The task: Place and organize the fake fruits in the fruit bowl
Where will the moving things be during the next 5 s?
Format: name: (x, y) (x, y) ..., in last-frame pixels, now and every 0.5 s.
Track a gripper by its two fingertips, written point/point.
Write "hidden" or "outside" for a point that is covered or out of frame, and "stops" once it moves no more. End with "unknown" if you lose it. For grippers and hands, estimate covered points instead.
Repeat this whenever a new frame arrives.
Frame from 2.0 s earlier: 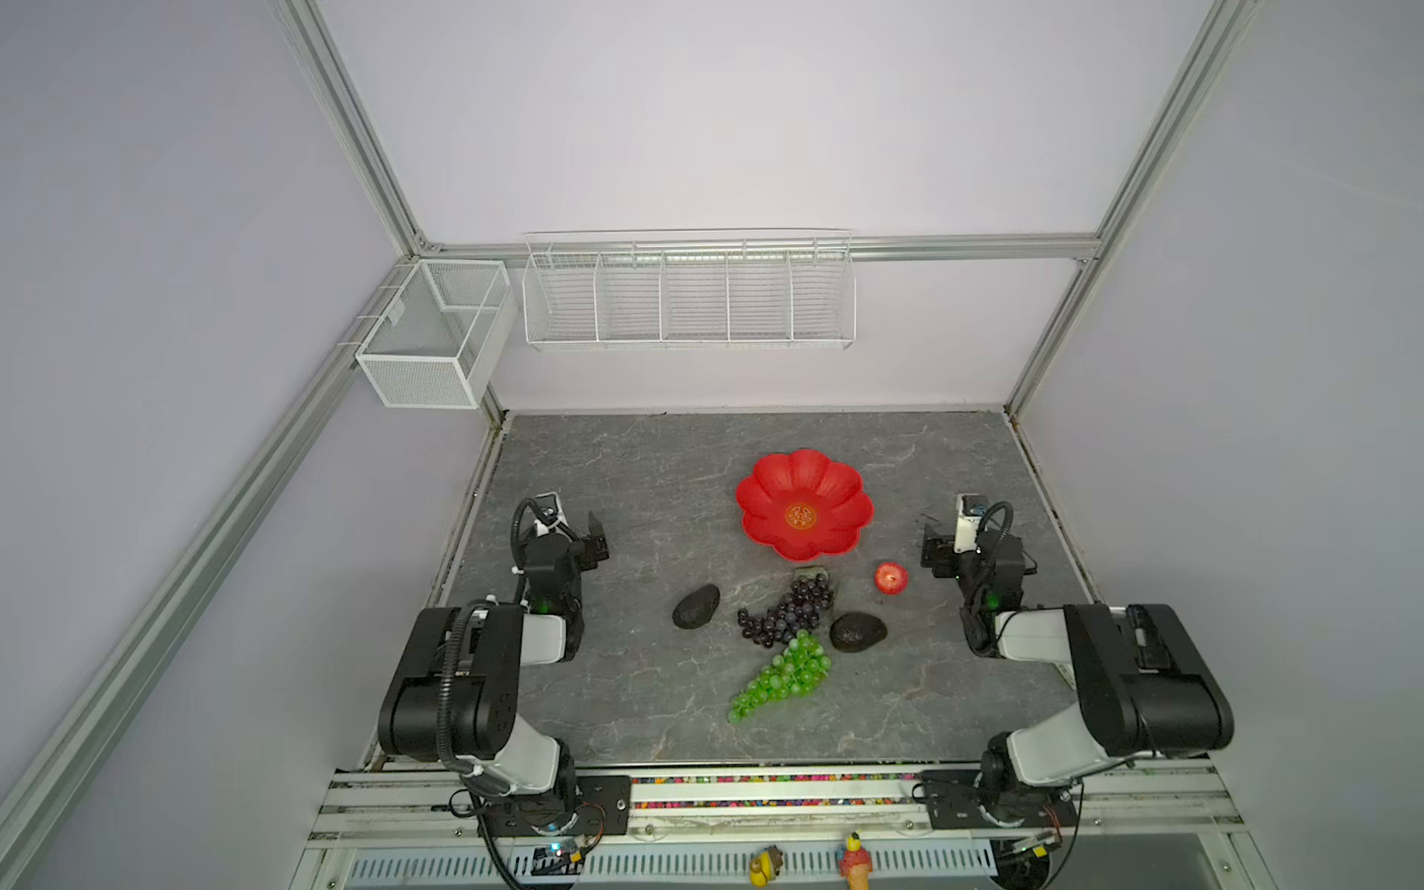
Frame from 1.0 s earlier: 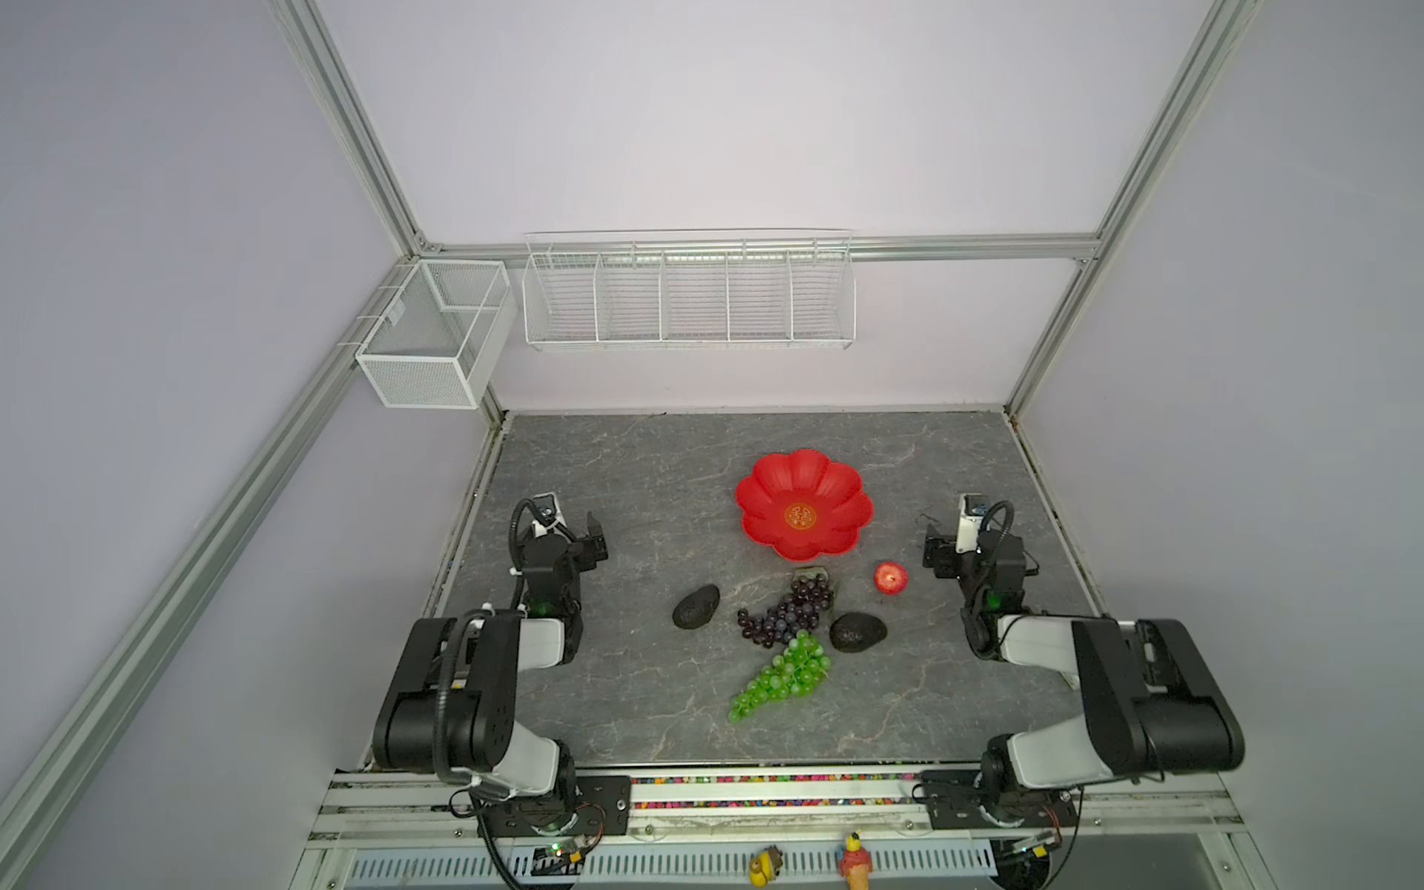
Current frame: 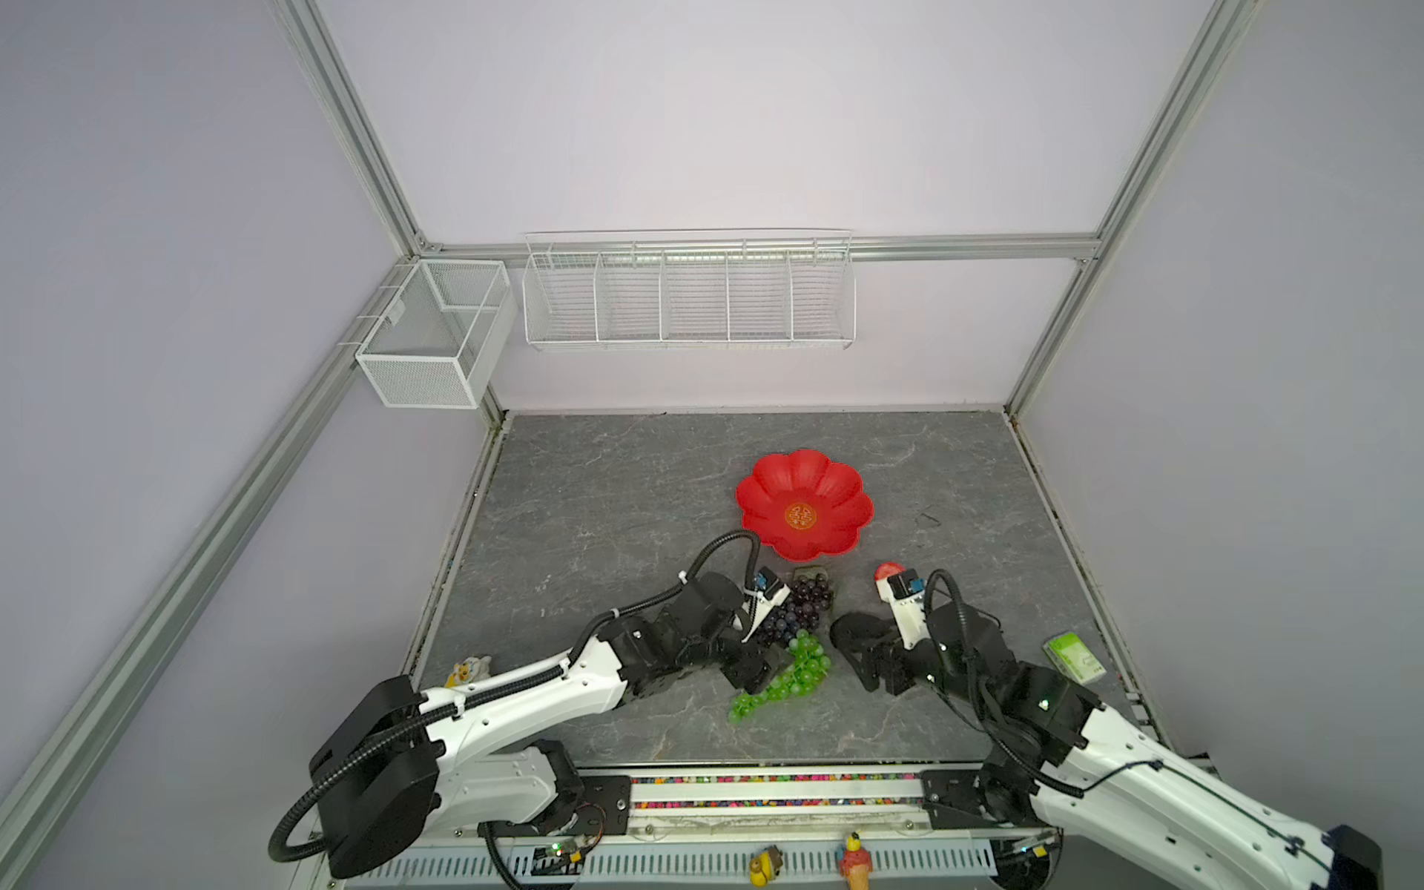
green grape bunch: (783, 674) (783, 674) (783, 674) (785, 672) (779, 612) (803, 521) (794, 517) stops
robot's left gripper: (756, 621)/(790, 658) (765, 663)/(796, 699) (784, 677)/(805, 701) (784, 676)/(796, 691) (776, 612)/(788, 625) (820, 492)/(833, 501) (794, 502)/(808, 509) (793, 496)/(819, 508) (784, 478)/(813, 491) (761, 538)/(787, 559) (780, 601)/(803, 629)
robot's right gripper: (840, 642)/(877, 623) (842, 655)/(880, 634) (850, 654)/(889, 633) (856, 651)/(895, 631) (844, 616)/(885, 598) (856, 556)/(896, 548) (853, 551)/(891, 543) (855, 552)/(893, 544) (857, 554)/(894, 545) (852, 580)/(886, 569) (847, 603)/(877, 590)

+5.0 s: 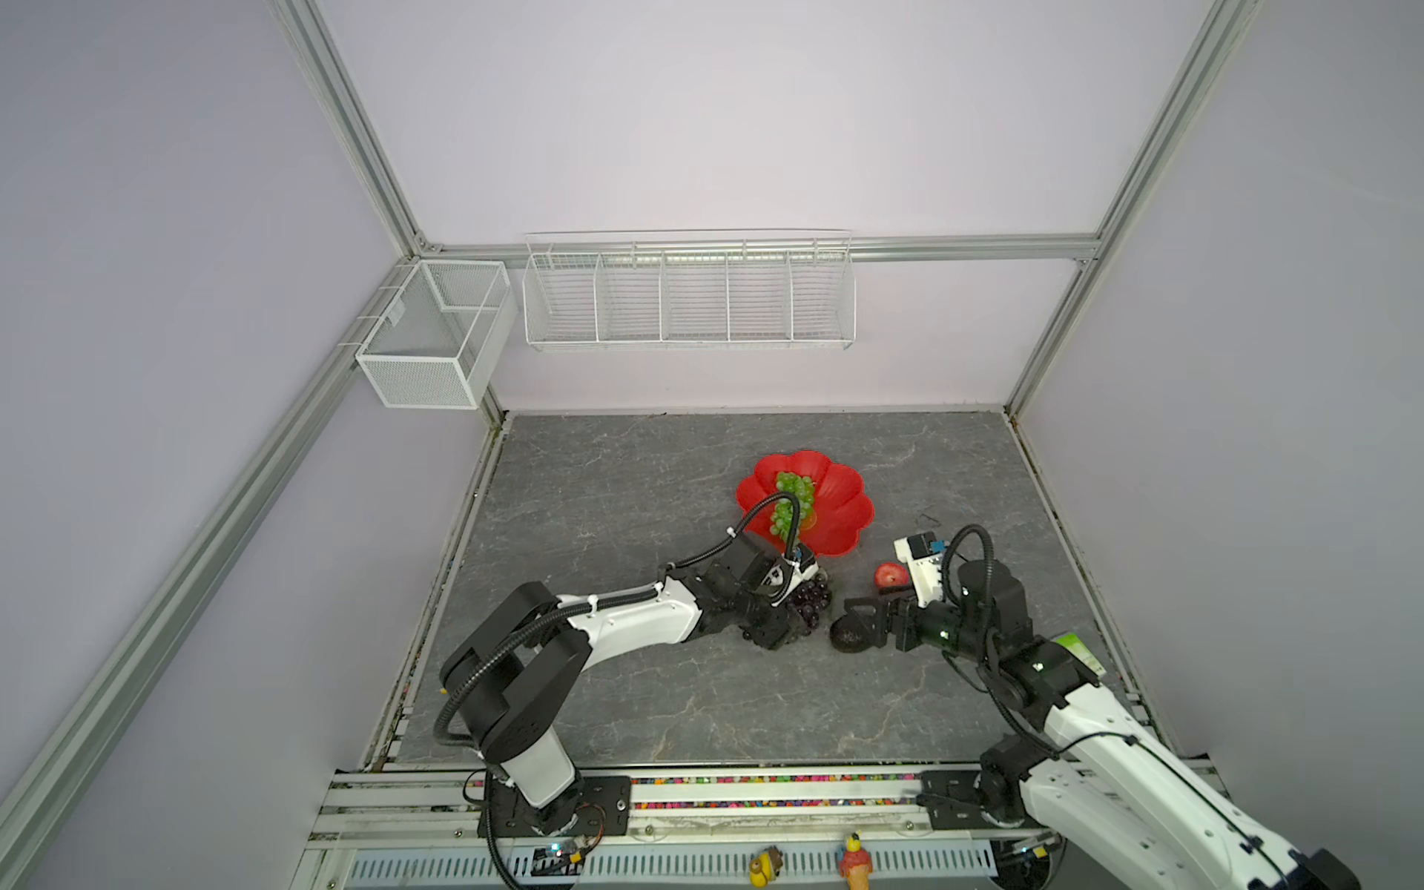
dark purple grape bunch: (788, 612) (789, 612) (792, 613) (789, 616) (800, 580) (828, 524) stops
robot's left gripper: (780, 601)/(803, 629) (787, 598)/(812, 625) (796, 602)/(813, 620) (797, 601)/(808, 613) (799, 571)/(809, 580) (841, 482)/(852, 490) (836, 487)/(848, 494) (829, 482)/(852, 495) (794, 482)/(821, 497) (689, 576)/(727, 592) (678, 598)/(716, 615)
robot's right gripper: (847, 603)/(877, 590) (845, 604)/(875, 591) (844, 605)/(874, 592) (840, 605)/(870, 592) (841, 591)/(872, 579) (856, 578)/(891, 569) (876, 550)/(912, 550) (877, 551)/(912, 551) (869, 561)/(902, 558) (810, 602)/(835, 583) (802, 602)/(827, 581)

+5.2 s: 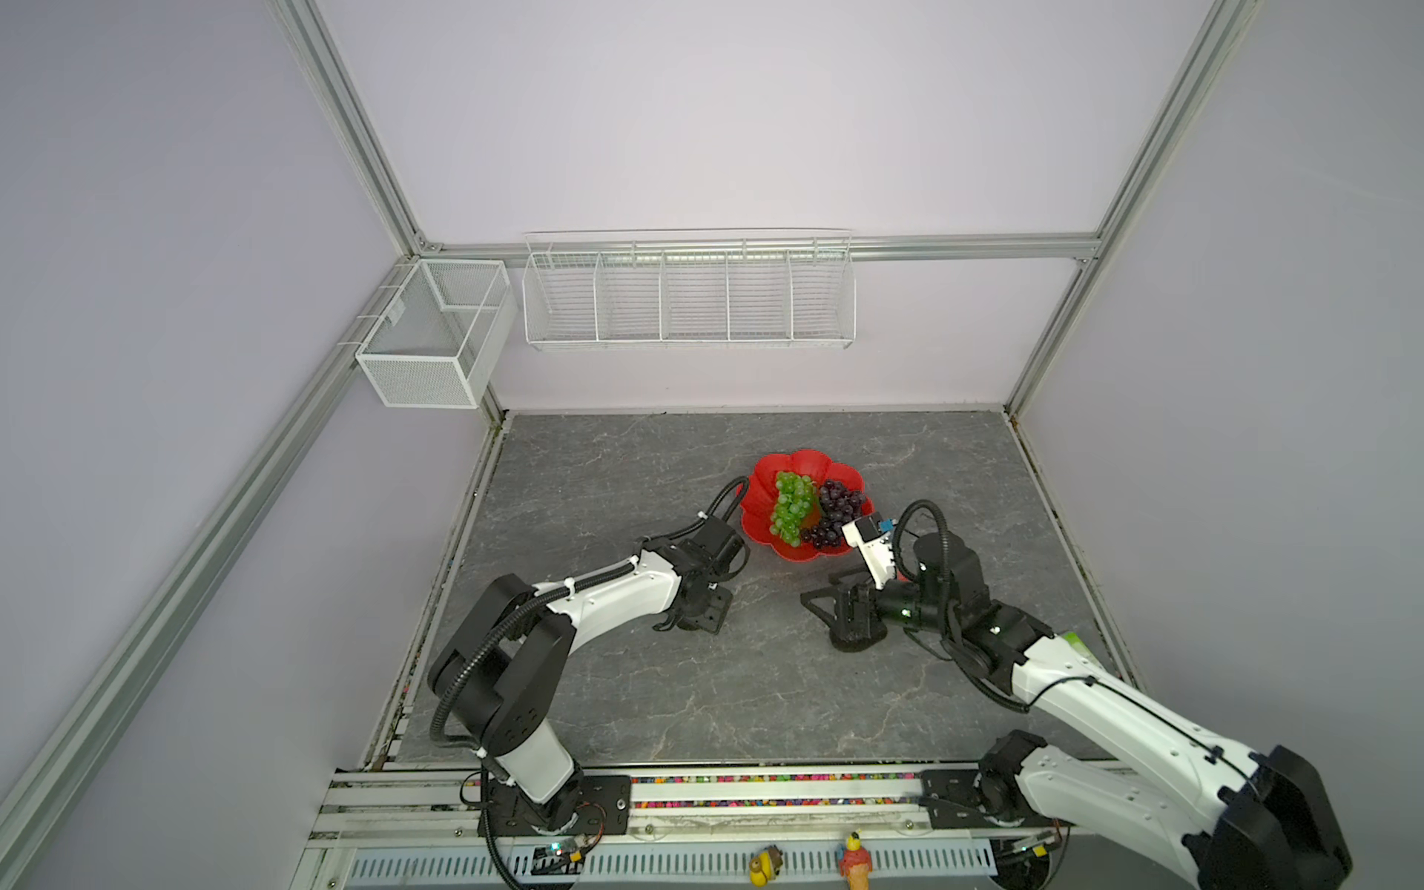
dark avocado: (696, 605) (723, 565) (754, 513) (759, 510) (760, 511) (761, 514) (761, 514) (761, 514) (761, 514) (761, 514) hidden
dark avocado: (857, 632) (857, 632) (857, 632) (857, 632) (857, 632) (857, 632) (857, 632) (857, 632) (856, 631) (851, 624) (803, 533)
robot's left gripper: (683, 603)/(716, 618) (708, 579)/(732, 590) (754, 500)/(777, 510) (756, 498)/(777, 508) (753, 501)/(778, 513) (750, 496)/(780, 510) (810, 568)/(836, 594) (845, 602)/(868, 634) (851, 614)/(874, 648) (846, 616)/(864, 642) (801, 513)/(822, 536)
robot's right gripper: (803, 600)/(828, 579) (806, 602)/(832, 581) (822, 599)/(850, 578) (839, 597)/(870, 579) (839, 598)/(869, 580) (838, 598)/(868, 581) (852, 617)/(884, 608) (870, 643)/(901, 637) (870, 644)/(903, 640) (869, 642)/(901, 638) (857, 602)/(890, 595)

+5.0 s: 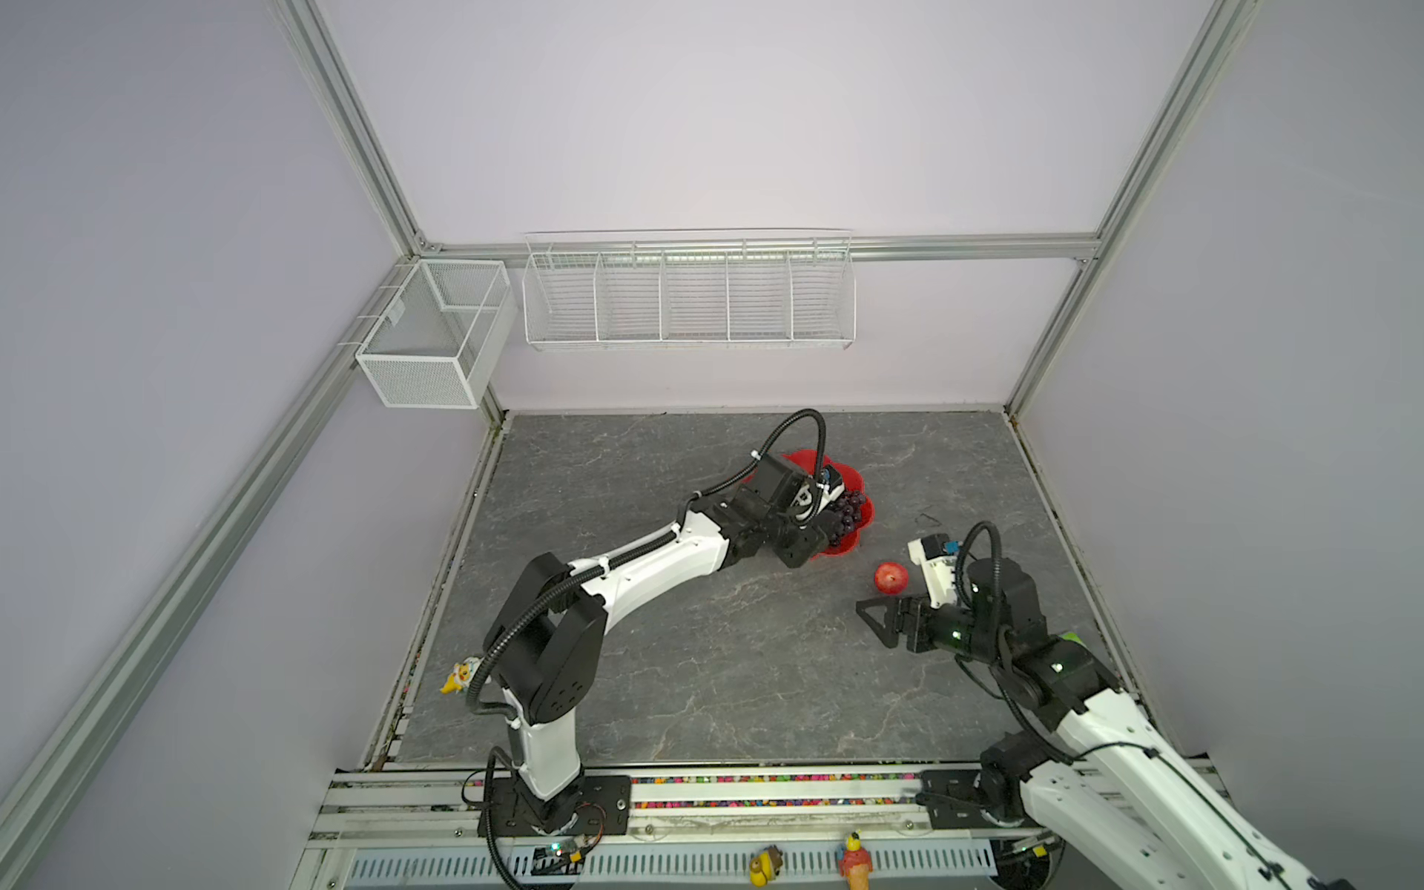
dark avocado: (805, 541) (784, 497) (768, 472) stops
red apple: (890, 576) (890, 576) (890, 576) (890, 576) (890, 576) (890, 576) (888, 576) (886, 572) (870, 530) (833, 476) (812, 474)
robot's left gripper: (804, 522)/(825, 544) (758, 462)/(779, 480) (755, 459)/(777, 476) (760, 464)/(785, 484) (754, 456)/(785, 479) (727, 527)/(772, 560) (739, 578)/(775, 619) (743, 578)/(779, 618) (715, 552)/(760, 591) (692, 530)/(746, 558) (671, 544)/(727, 569)
robot's right gripper: (858, 606)/(891, 600) (851, 583)/(884, 575) (854, 583)/(887, 575) (856, 585)/(889, 576) (862, 580)/(900, 579) (869, 559)/(915, 565) (874, 564)/(911, 568) (874, 570)/(899, 572) (859, 518)/(884, 518) (807, 467)/(828, 466) (795, 460)/(815, 459)

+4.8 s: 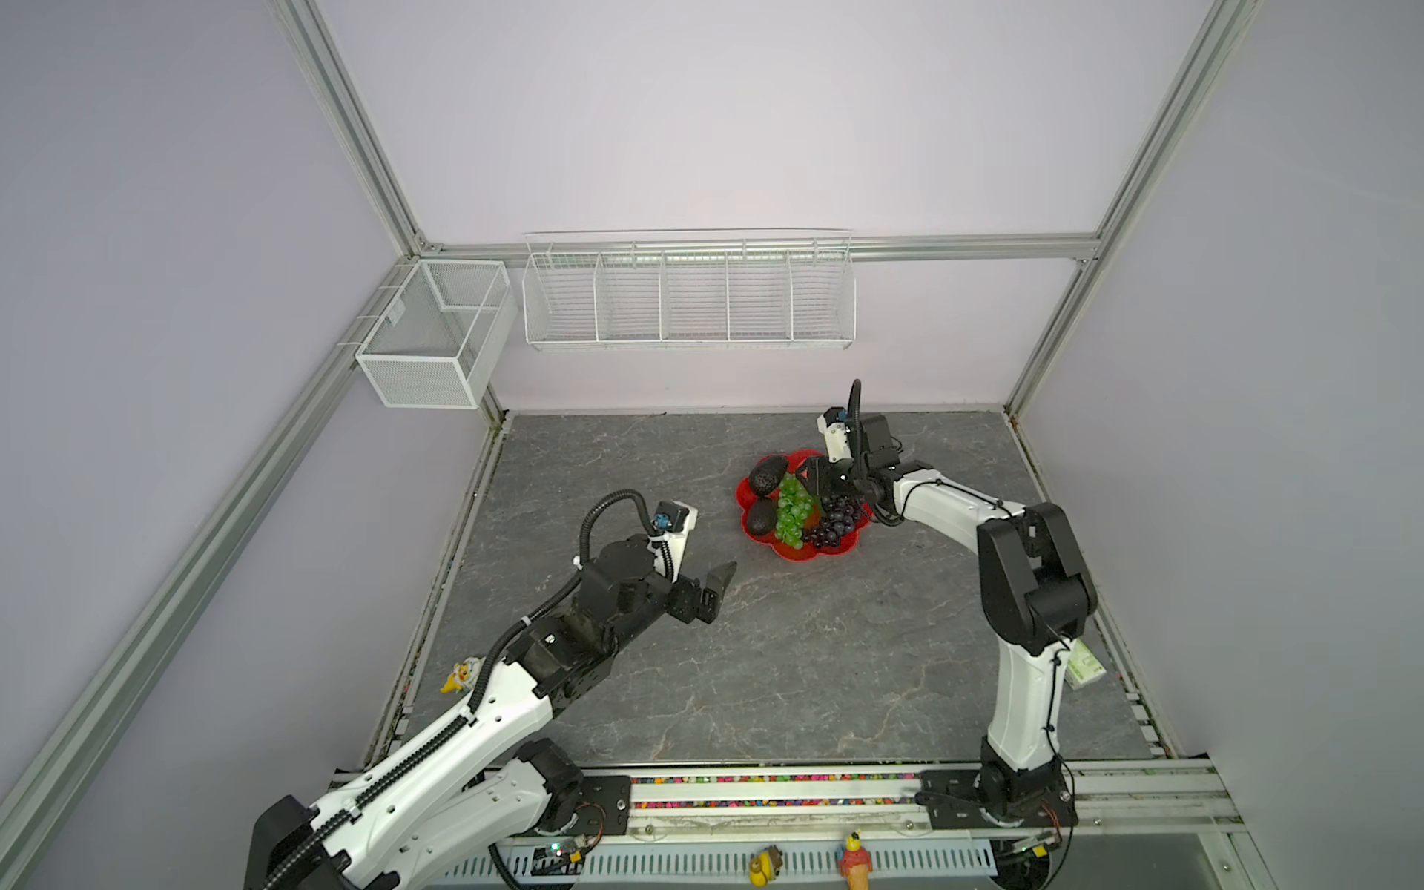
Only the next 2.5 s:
robot's left gripper: (676, 539)/(732, 565) (671, 544)/(727, 569) (672, 544)/(727, 570) (664, 539)/(721, 563) (516, 560)/(578, 542) (535, 528)/(592, 516)
robot's right gripper: (798, 468)/(818, 466) (795, 463)/(816, 462) (791, 462)/(824, 459) (813, 435)/(855, 430) (926, 511)/(979, 511) (937, 535)/(988, 540)

